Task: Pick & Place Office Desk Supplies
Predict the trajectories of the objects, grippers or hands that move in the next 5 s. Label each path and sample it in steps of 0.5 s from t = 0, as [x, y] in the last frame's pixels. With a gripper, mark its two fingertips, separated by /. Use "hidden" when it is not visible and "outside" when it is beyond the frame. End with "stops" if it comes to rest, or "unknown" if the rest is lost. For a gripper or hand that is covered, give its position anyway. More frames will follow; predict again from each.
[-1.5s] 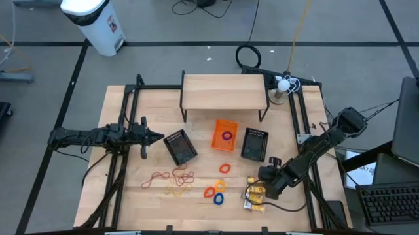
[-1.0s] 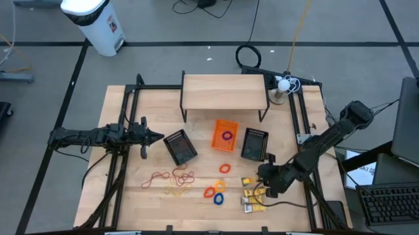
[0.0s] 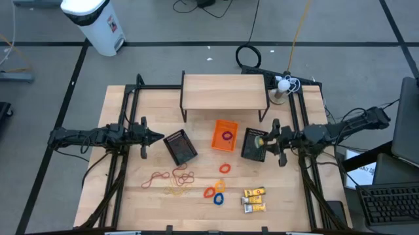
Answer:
yellow glue tube: [259, 142] [258, 138] [257, 135] [255, 132] [253, 133] hidden hidden [255, 141] stops
robot's right gripper: [259, 143]/[258, 139] [266, 139]/[265, 134] [265, 133]/[265, 129] [257, 134]/[259, 130] [260, 136]/[262, 132] [265, 141]/[267, 138] [264, 141]/[266, 136] [261, 138]/[265, 130] [254, 132]/[254, 131] [267, 133]/[267, 133] [266, 136]/[266, 136]

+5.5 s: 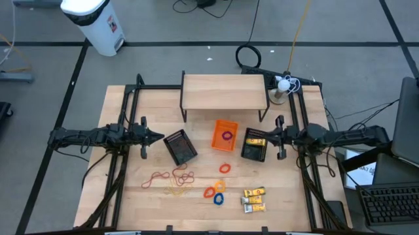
red rubber band: [155, 179] [155, 179] [155, 179] [155, 179] [156, 179] [156, 178] [160, 176] [162, 158] [157, 137] [159, 139] [161, 140]
robot's left gripper: [164, 136]/[164, 136] [160, 131]/[160, 132] [160, 153]/[161, 153] [152, 171]/[153, 179] [151, 173]/[154, 181] [152, 175]/[152, 177] [155, 173]/[155, 173] [158, 156]/[158, 156] [153, 133]/[153, 133] [157, 138]/[157, 138] [158, 140]/[158, 140]

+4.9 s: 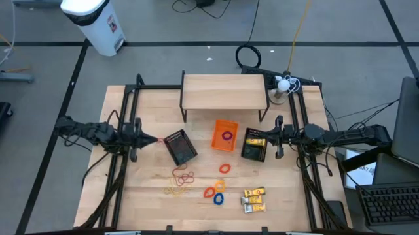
red rubber band: [160, 141] [161, 134] [174, 137] [183, 147] stops
robot's left gripper: [158, 139]/[158, 139] [159, 131]/[159, 131] [171, 131]/[171, 131] [183, 143]/[183, 143] [179, 143]/[179, 143] [178, 139]/[179, 144] [174, 124]/[176, 131] [164, 127]/[164, 127] [167, 133]/[167, 133] stops

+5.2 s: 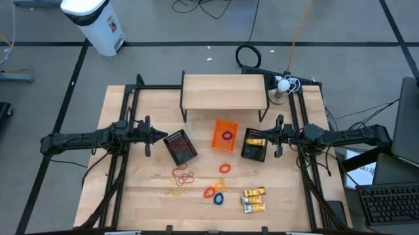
red hair tie: [225, 168] [225, 168] [225, 168] [225, 168] [225, 168] [225, 169] [227, 168] [230, 164] [249, 143] [259, 139] [262, 137]
robot's right gripper: [259, 133]/[259, 132] [250, 135]/[250, 135] [226, 161]/[225, 154] [222, 167]/[221, 159] [223, 168]/[221, 162] [224, 169]/[223, 165] [219, 167]/[219, 167] [222, 163]/[222, 163] [253, 136]/[253, 136] [263, 134]/[263, 134] [265, 131]/[265, 131]

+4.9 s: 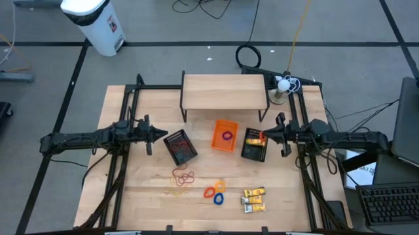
red hair tie: [262, 136] [261, 137] [254, 135] [231, 137] [224, 141] stops
robot's right gripper: [265, 131]/[265, 131] [264, 133]/[264, 133] [257, 129]/[257, 129] [225, 135]/[225, 135] [223, 134]/[224, 133] [223, 134]/[224, 128] [260, 131]/[260, 131] [269, 134]/[269, 134] [266, 135]/[266, 135] [269, 136]/[269, 136] [265, 139]/[265, 139]

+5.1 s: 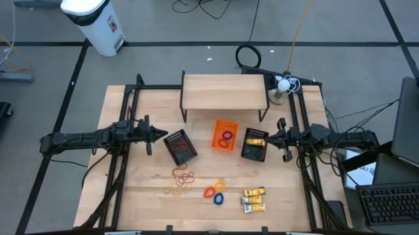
yellow glue tube: [255, 192] [255, 192] [255, 192] [255, 192] [254, 192] [254, 191] [259, 181] [263, 172] [268, 162] [266, 149] [265, 141]
robot's right gripper: [265, 139]/[265, 139] [261, 142]/[261, 142] [252, 161]/[252, 160] [258, 190]/[257, 180] [259, 195]/[259, 184] [259, 195]/[258, 185] [258, 193]/[258, 188] [255, 192]/[254, 188] [270, 166]/[268, 162] [271, 150]/[270, 147] [266, 146]/[265, 143]

